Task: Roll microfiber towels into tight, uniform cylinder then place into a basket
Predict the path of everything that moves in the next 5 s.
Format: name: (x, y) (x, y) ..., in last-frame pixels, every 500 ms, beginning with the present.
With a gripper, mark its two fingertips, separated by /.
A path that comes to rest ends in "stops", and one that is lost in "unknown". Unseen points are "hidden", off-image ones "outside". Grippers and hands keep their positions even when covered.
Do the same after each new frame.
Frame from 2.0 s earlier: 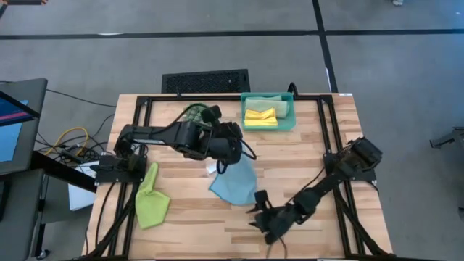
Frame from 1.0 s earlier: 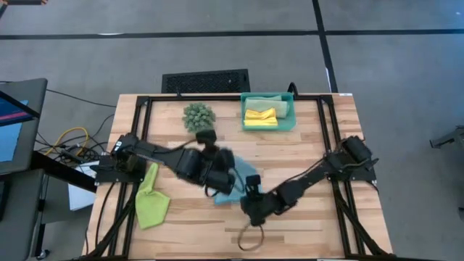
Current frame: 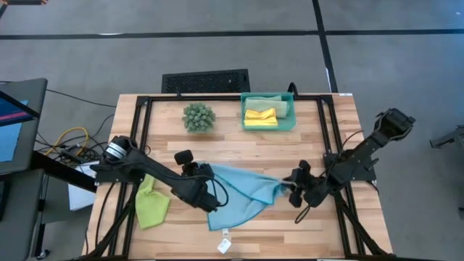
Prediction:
blue microfiber towel: (237, 194) (237, 194) (237, 194) (237, 194) (238, 195) (240, 200) (243, 207) (248, 212) (254, 214) (252, 206) (251, 198)
robot's left gripper: (195, 163)/(195, 163) (198, 165)/(198, 165) (202, 170)/(202, 170) (202, 172)/(202, 172) (201, 175)/(201, 175) (201, 176)/(201, 176) (202, 185)/(202, 185) (209, 196)/(209, 196) (208, 187)/(208, 187) (199, 218)/(199, 218) (206, 177)/(206, 177)
robot's right gripper: (281, 184)/(283, 180) (281, 201)/(279, 192) (270, 210)/(266, 203) (273, 196)/(271, 194) (272, 206)/(271, 201) (270, 210)/(270, 208) (272, 221)/(272, 221) (287, 229)/(287, 228) (297, 197)/(298, 196) (306, 238)/(306, 237) (294, 181)/(294, 181)

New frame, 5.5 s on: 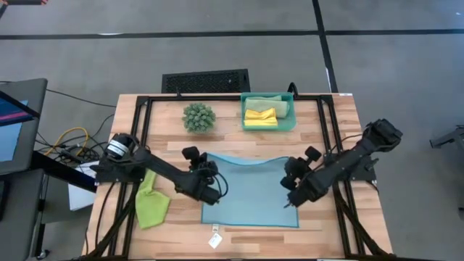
robot's left gripper: (205, 153)/(205, 153) (201, 145)/(204, 149) (210, 168)/(211, 175) (223, 177)/(223, 184) (235, 186)/(235, 194) (235, 193)/(234, 201) (234, 180)/(234, 187) (222, 153)/(225, 159) (221, 146)/(224, 152) (222, 160)/(223, 162) (213, 144)/(213, 144)
robot's right gripper: (290, 158)/(291, 157) (295, 146)/(299, 141) (279, 173)/(280, 168) (265, 168)/(266, 164) (263, 155)/(264, 153) (266, 142)/(267, 140) (256, 172)/(256, 169) (262, 201)/(262, 198) stops

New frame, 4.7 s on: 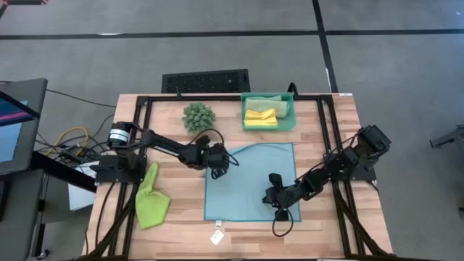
blue microfiber towel: (252, 183) (252, 183) (252, 183) (252, 183) (251, 182) (249, 181) (248, 183) (241, 190) (246, 188) (250, 187) (247, 194)
robot's left gripper: (218, 154)/(219, 154) (216, 153)/(216, 153) (211, 145)/(211, 145) (211, 146)/(211, 146) (211, 145)/(211, 145) (212, 144)/(212, 144) (216, 179)/(216, 179) (208, 182)/(208, 182) (204, 159)/(204, 159) (210, 159)/(210, 159) (210, 206)/(210, 206)
robot's right gripper: (263, 202)/(263, 199) (263, 202)/(263, 199) (263, 202)/(263, 199) (263, 202)/(263, 199) (263, 202)/(263, 199) (263, 202)/(263, 199) (260, 203)/(260, 200) (260, 176)/(261, 174) (276, 167)/(277, 165) (274, 165)/(274, 164) (251, 186)/(251, 185)

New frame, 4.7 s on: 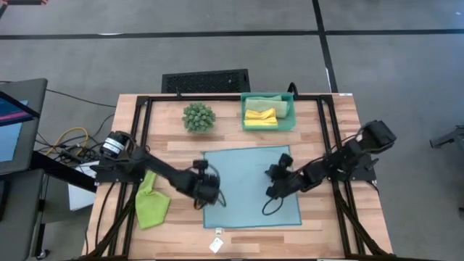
blue microfiber towel: (250, 187) (245, 198) (246, 195) (246, 191) (246, 188) (252, 183) (256, 180) (256, 180) (256, 180) (255, 176) (253, 175)
robot's left gripper: (208, 176)/(208, 176) (210, 211)/(210, 211) (210, 183)/(210, 183) (213, 153)/(213, 153) (210, 163)/(210, 163) (203, 158)/(203, 158) (207, 164)/(207, 164) (212, 222)/(211, 223) (217, 214)/(217, 222) (217, 205)/(217, 205) (212, 196)/(212, 196)
robot's right gripper: (265, 172)/(266, 171) (252, 183)/(252, 182) (262, 181)/(262, 180) (264, 202)/(264, 201) (265, 187)/(265, 186) (276, 170)/(276, 170) (271, 186)/(271, 185) (265, 199)/(265, 198) (266, 206)/(266, 205) (278, 216)/(276, 207) (291, 221)/(289, 212)

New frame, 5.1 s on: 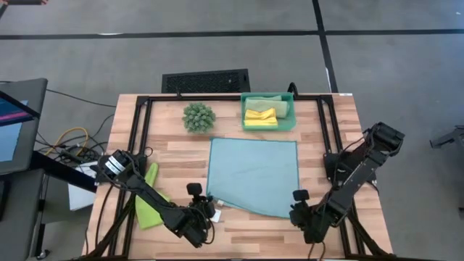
blue microfiber towel: (253, 175) (253, 175) (253, 175) (258, 189) (260, 195) (261, 190) (261, 185) (261, 183) (261, 184) (261, 190) (261, 193)
robot's left gripper: (212, 196)/(212, 197) (211, 197)/(211, 197) (211, 198)/(211, 198) (212, 206)/(212, 206) (213, 210)/(213, 210) (217, 175)/(217, 175) (218, 168)/(218, 168) (216, 186)/(216, 186) (216, 169)/(216, 169) (220, 187)/(220, 187) (218, 192)/(218, 192)
robot's right gripper: (294, 222)/(292, 214) (299, 220)/(297, 213) (298, 220)/(296, 214) (298, 229)/(298, 228) (304, 222)/(304, 222) (305, 185)/(306, 185) (308, 183)/(308, 183) (306, 216)/(306, 216) (307, 188)/(307, 187) (302, 216)/(302, 215) (309, 207)/(309, 207)

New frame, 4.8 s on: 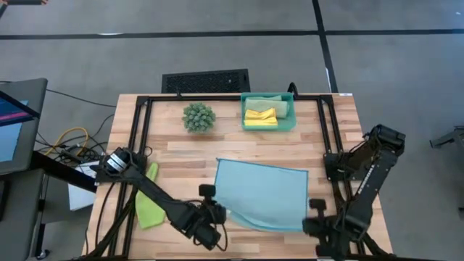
blue microfiber towel: (261, 196) (261, 188) (261, 183) (261, 182) (261, 181) (261, 181) (261, 181) (261, 181) (261, 180) (261, 183) (263, 190)
robot's left gripper: (220, 205)/(220, 205) (217, 174)/(217, 174) (217, 165)/(217, 165) (219, 167)/(219, 167) (221, 163)/(221, 163) (220, 162)/(221, 163) (217, 159)/(220, 164) (222, 164)/(223, 167) (232, 148)/(232, 150) (221, 165)/(222, 166) (230, 169)/(231, 170)
robot's right gripper: (307, 230)/(307, 229) (305, 190)/(305, 190) (303, 180)/(303, 179) (309, 176)/(309, 176) (304, 172)/(304, 171) (303, 173)/(305, 171) (306, 173)/(311, 166) (291, 196)/(291, 195) (273, 211)/(273, 211) (295, 209)/(295, 208) (280, 220)/(279, 220)

